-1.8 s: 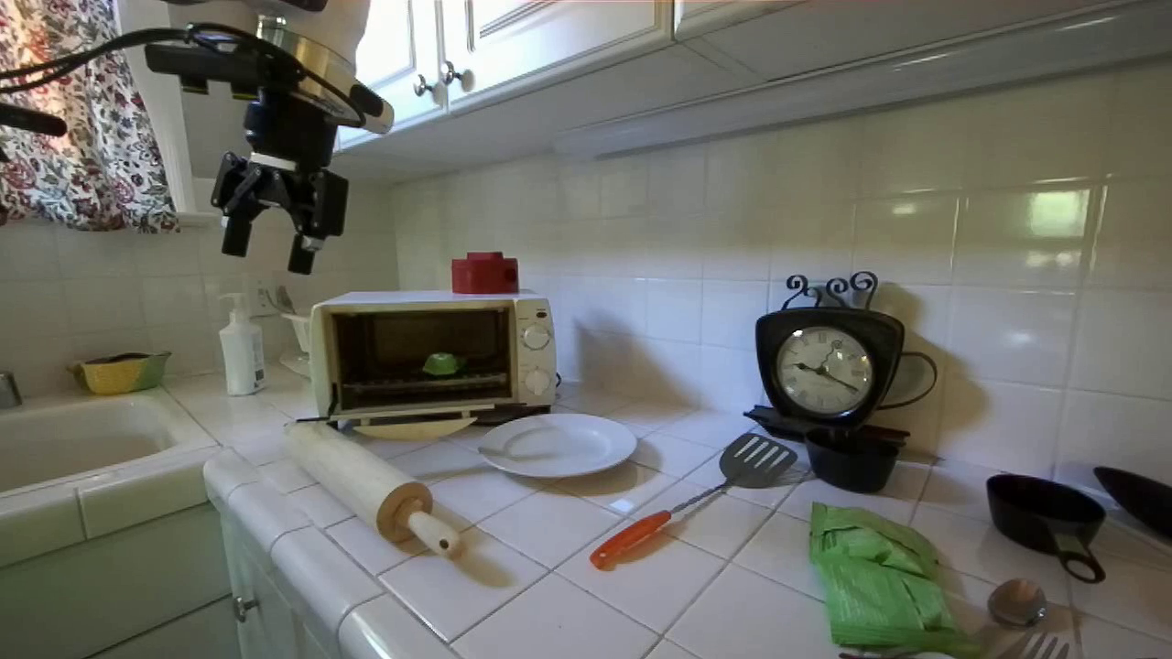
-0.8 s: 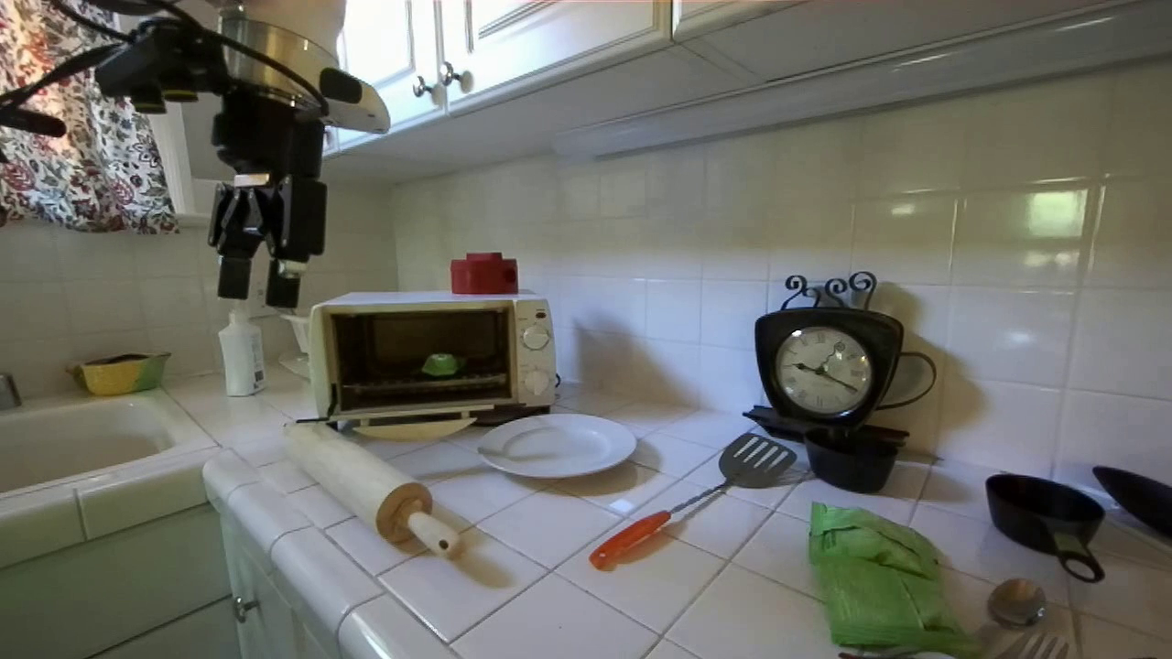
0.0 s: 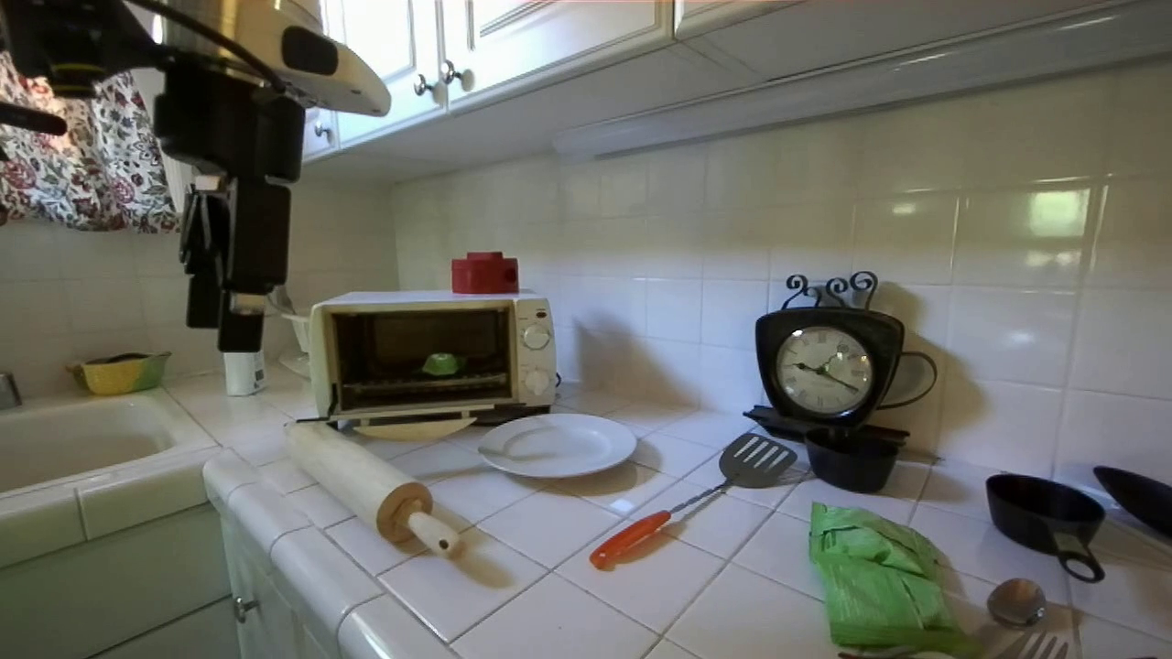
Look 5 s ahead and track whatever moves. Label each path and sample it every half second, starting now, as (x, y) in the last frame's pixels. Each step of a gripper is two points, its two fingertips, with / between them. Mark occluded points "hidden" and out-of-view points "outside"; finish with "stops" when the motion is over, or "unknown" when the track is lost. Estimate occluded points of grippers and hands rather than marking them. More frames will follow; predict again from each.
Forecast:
gripper: (243, 348)/(212, 328) (387, 337)/(324, 341) (539, 340)/(465, 338) (615, 402)/(542, 370) (637, 410)/(567, 375) (643, 448)/(571, 409) (699, 486)/(622, 449) (693, 490)/(627, 457) (670, 496)/(616, 462) (653, 516)/(607, 474) (651, 535)/(600, 487)

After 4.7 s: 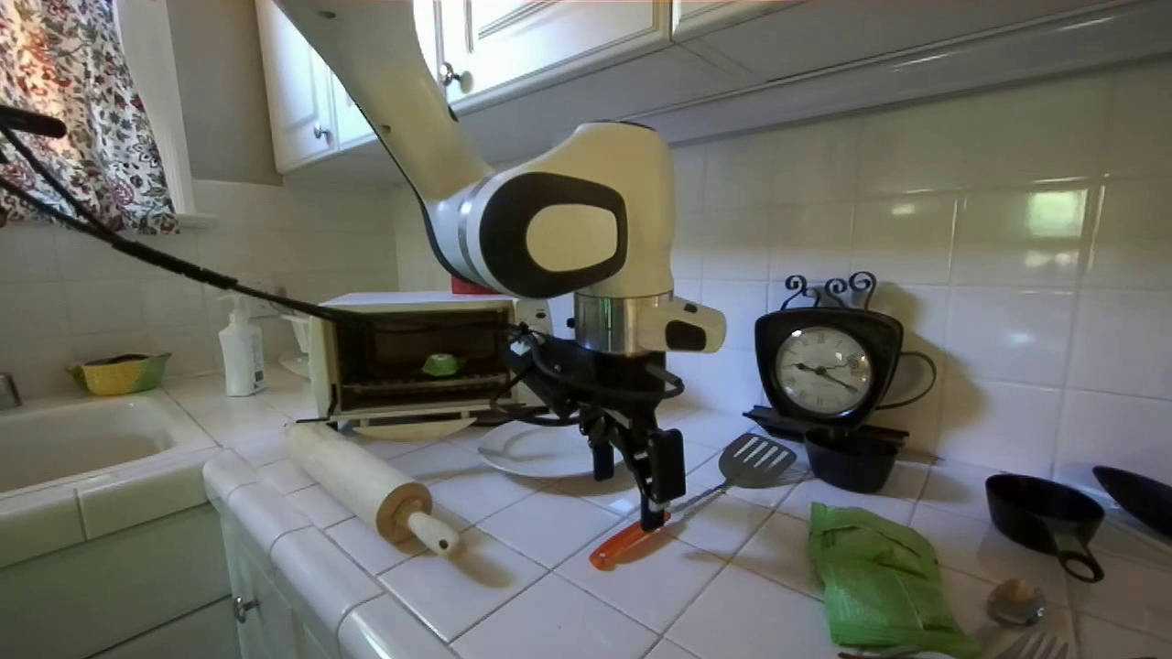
gripper: (652, 525)/(607, 481) (648, 540)/(592, 493) (660, 559)/(593, 513) (681, 568)/(610, 526) (683, 545)/(614, 508) (675, 553)/(607, 515) (673, 557)/(606, 518) (671, 567)/(604, 527) (670, 563)/(611, 529) (644, 543)/(620, 529) (640, 539)/(625, 531)

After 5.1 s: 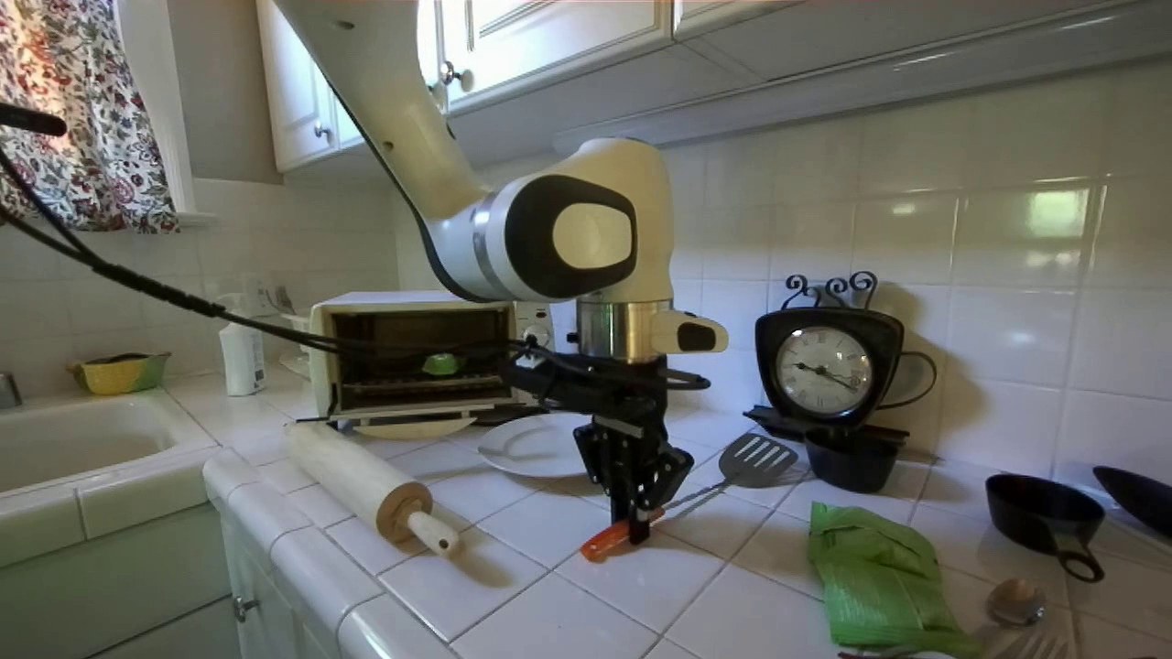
spatula with orange handle: (698, 494) (680, 493) (641, 494) (634, 483) (609, 445) (564, 418) (551, 419) (532, 397) (507, 371) (489, 374) (468, 379)
gripper: (640, 539)/(625, 531) (619, 535)/(606, 529) (572, 532)/(560, 528) (559, 531)/(547, 528) (547, 476)/(535, 475) (503, 448)/(491, 448) (494, 448)/(481, 448) (485, 422)/(472, 424) (476, 379)/(461, 384) (467, 387)/(451, 391) (463, 386)/(448, 391)

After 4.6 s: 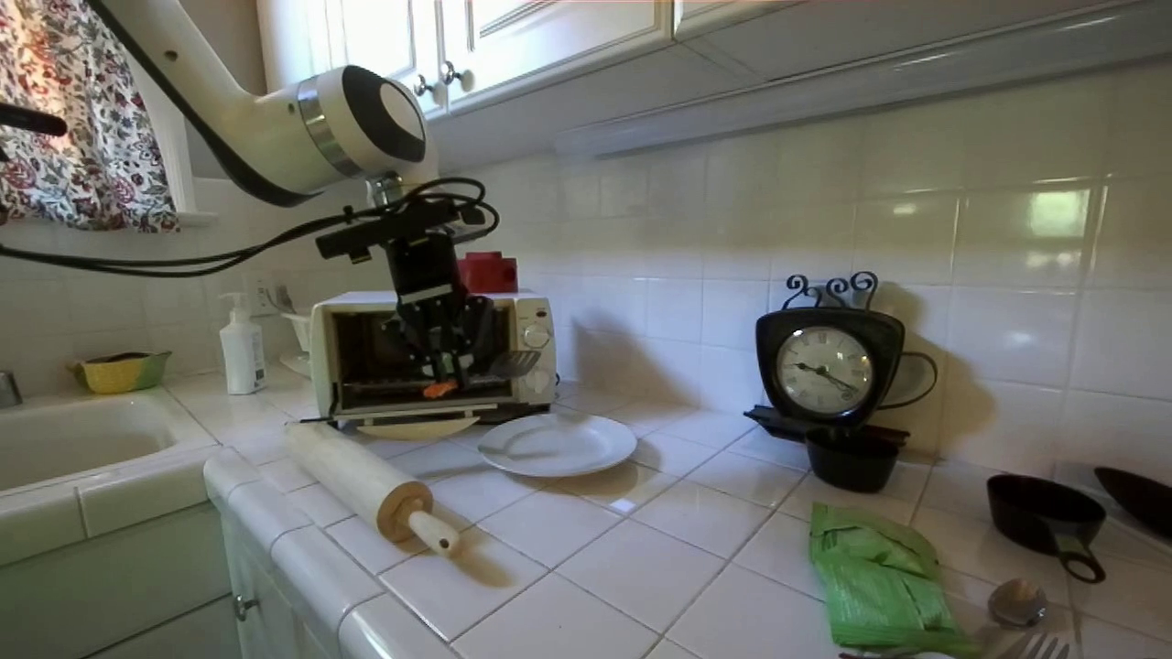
spatula with orange handle: (485, 375) (464, 380) (443, 384) (436, 381) (439, 372) (455, 366) (445, 374) (439, 380) (436, 382) (433, 381) (424, 380)
gripper: (465, 389)/(449, 393) (461, 386)/(446, 391) (426, 387)/(411, 392) (407, 396)/(392, 401) (432, 372)/(416, 377) (454, 368)/(437, 373) (445, 374)/(428, 380) (436, 376)/(417, 381) (436, 364)/(419, 368) (440, 368)/(422, 371) (418, 358)/(400, 361)

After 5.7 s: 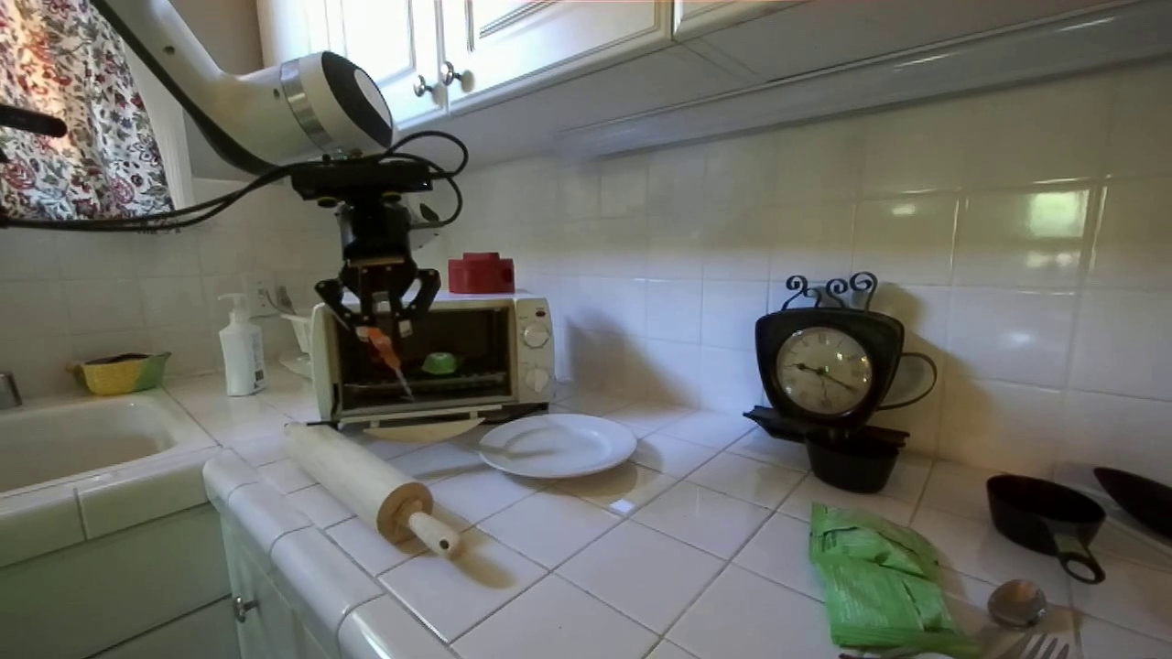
spatula with orange handle: (405, 379) (405, 367) (406, 356) (411, 349) (418, 351) (418, 347) (421, 341) (426, 347) (430, 352) stops
gripper: (401, 353)/(382, 356) (380, 331)/(361, 335) (386, 316)/(367, 321) (402, 315)/(383, 320) (416, 320)/(398, 326) (414, 312)/(397, 318) (424, 315)/(408, 322) (429, 322)/(414, 328) (435, 337)/(420, 343) (440, 340)/(425, 347) (449, 330)/(434, 336)

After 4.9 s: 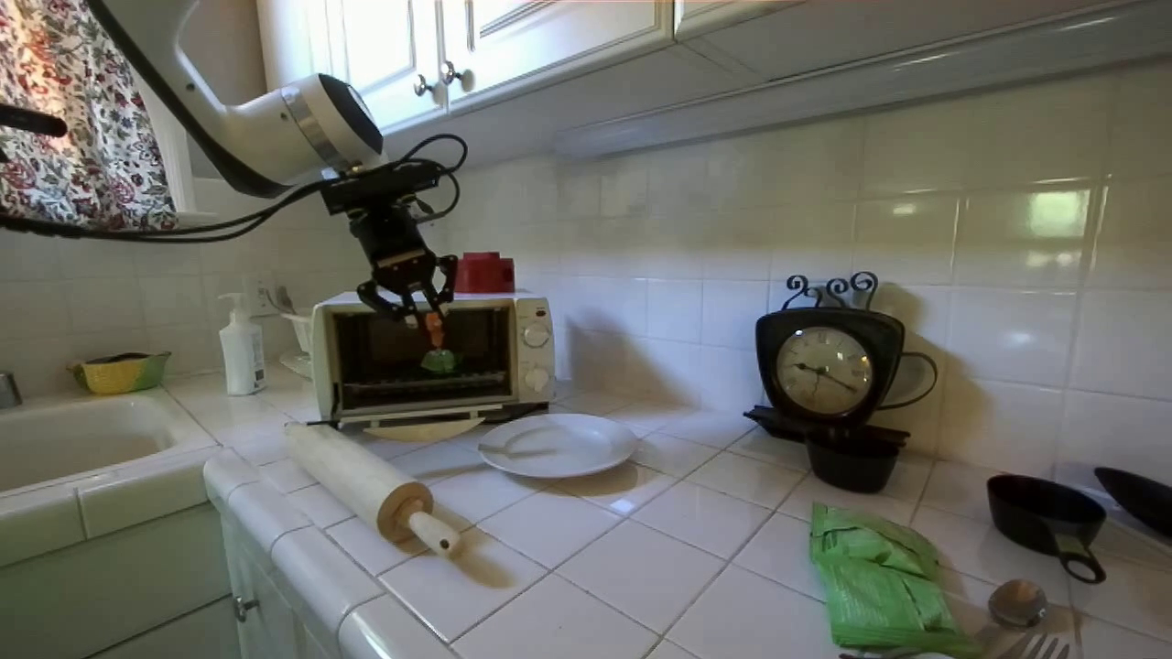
gripper: (447, 332)/(433, 338) (455, 333)/(441, 338) (458, 338)/(444, 343) (460, 339)/(447, 344) (459, 340)/(447, 345) (461, 342)/(449, 347) (467, 341)/(455, 346) (464, 342)/(453, 347) (447, 348)/(436, 354) (430, 353)/(418, 360) (425, 354)/(412, 361)

